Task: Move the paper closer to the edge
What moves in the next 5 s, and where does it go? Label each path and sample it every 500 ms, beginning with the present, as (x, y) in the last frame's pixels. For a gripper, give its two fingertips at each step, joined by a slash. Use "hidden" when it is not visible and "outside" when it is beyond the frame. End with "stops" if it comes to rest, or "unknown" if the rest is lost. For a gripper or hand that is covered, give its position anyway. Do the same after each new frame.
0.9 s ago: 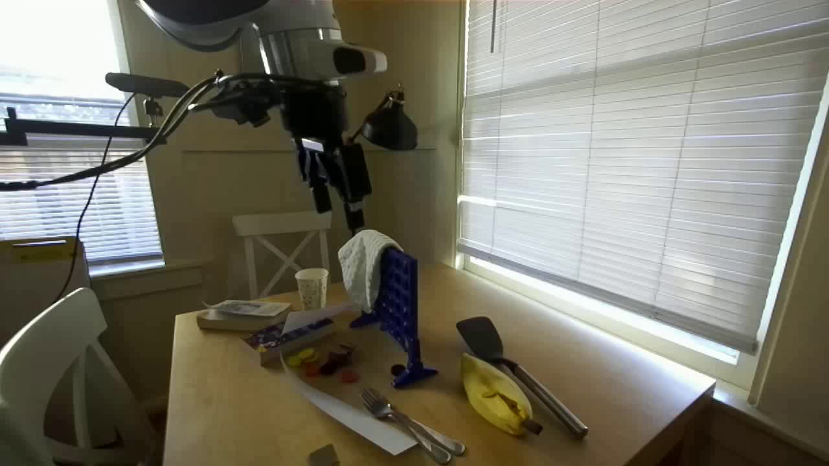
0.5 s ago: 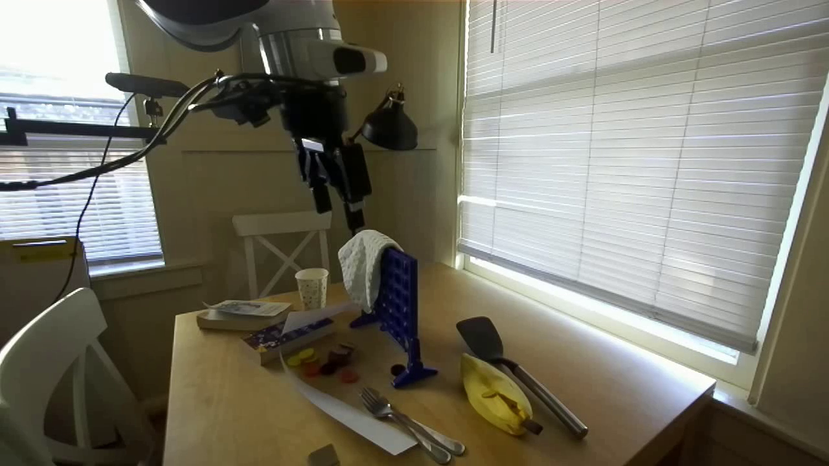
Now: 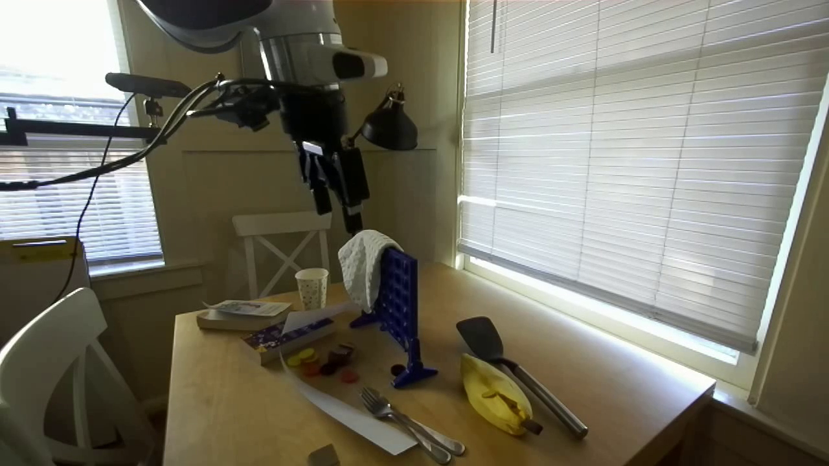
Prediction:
gripper: (356, 230)/(328, 214) (332, 307)/(322, 276) (313, 364)/(322, 324) (307, 368)/(318, 328) (288, 380)/(305, 339) (298, 393)/(319, 351) (303, 398)/(323, 358) (306, 399)/(327, 358) (291, 407)/(318, 366) (285, 399)/(309, 357) (289, 402)/(308, 359)

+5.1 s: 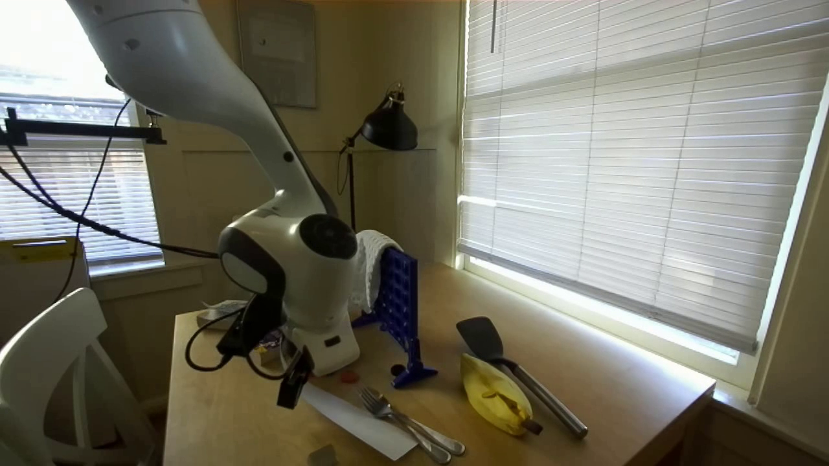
white folded paper strip: (330, 397) (329, 385) (327, 373) (314, 361) (277, 358) (248, 381) (236, 406) (236, 423) (237, 440) stops
gripper: (290, 403)/(309, 359) (306, 397)/(313, 372) (313, 381)/(313, 380) (289, 374)/(289, 374) (234, 370)/(234, 369) (196, 395)/(196, 395) (205, 452)/(205, 452) outside outside outside (246, 448)/(259, 441)

